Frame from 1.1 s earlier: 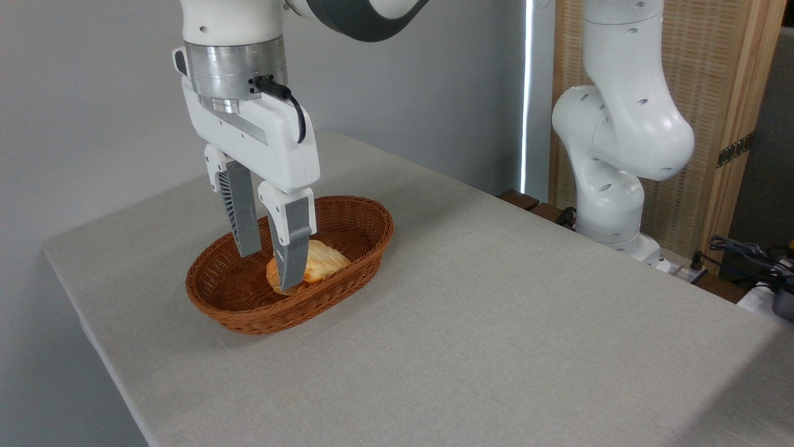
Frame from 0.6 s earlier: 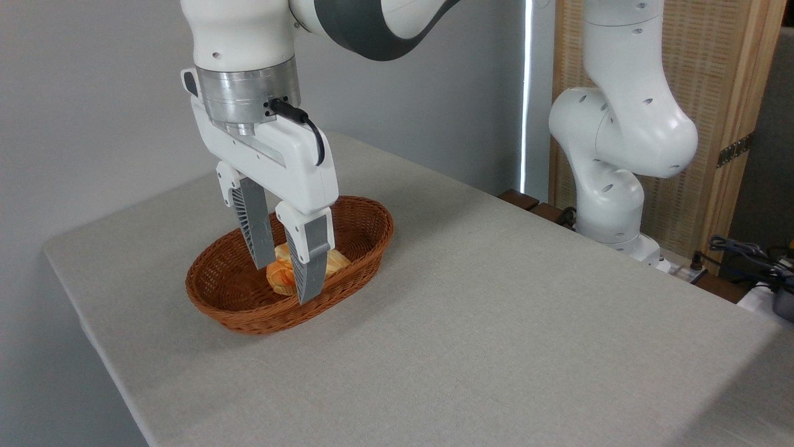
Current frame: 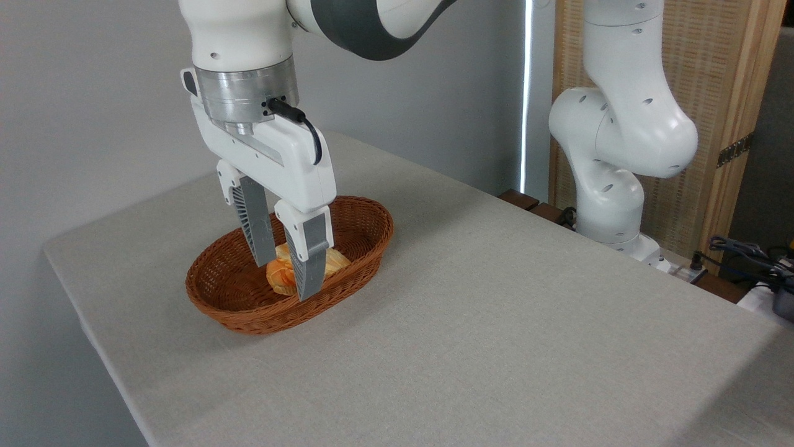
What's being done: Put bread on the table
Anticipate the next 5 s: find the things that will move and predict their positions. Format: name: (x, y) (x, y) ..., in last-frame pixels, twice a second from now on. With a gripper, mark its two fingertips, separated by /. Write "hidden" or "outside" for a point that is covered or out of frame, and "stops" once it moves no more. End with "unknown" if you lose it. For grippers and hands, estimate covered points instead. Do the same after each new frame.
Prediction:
flat oval golden bread: (313, 262) (313, 262) (313, 262) (313, 262) (318, 261) (319, 261) (319, 261) (315, 258) (311, 255) (326, 259) (355, 293)
robot gripper: (264, 263)/(309, 298) (267, 251)/(303, 286) (261, 230)/(292, 261) (280, 243)/(311, 274) (291, 252)/(321, 283) (295, 255)/(320, 281) (298, 259)/(316, 277) (297, 255)/(315, 271) (293, 248)/(315, 264) (304, 247)/(330, 268) (331, 285)/(355, 304)

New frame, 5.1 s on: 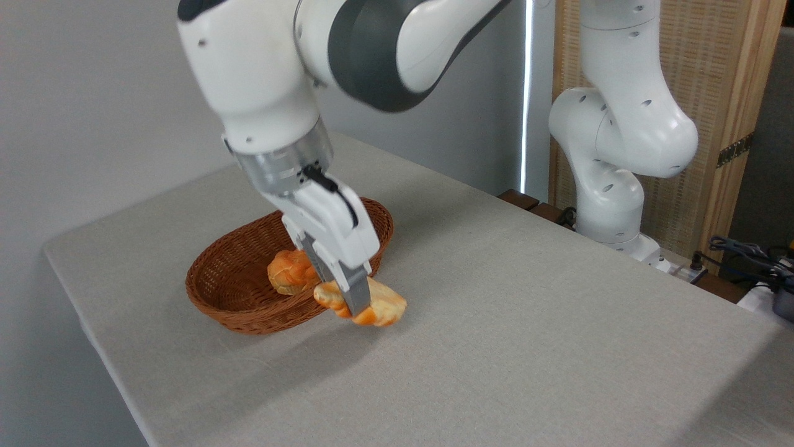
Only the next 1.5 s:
flat oval golden bread: (361, 302) (348, 325) (334, 349) (326, 363)
robot gripper: (337, 294)/(360, 313) (317, 302)/(344, 328) (296, 310)/(329, 343) (284, 314)/(320, 351)

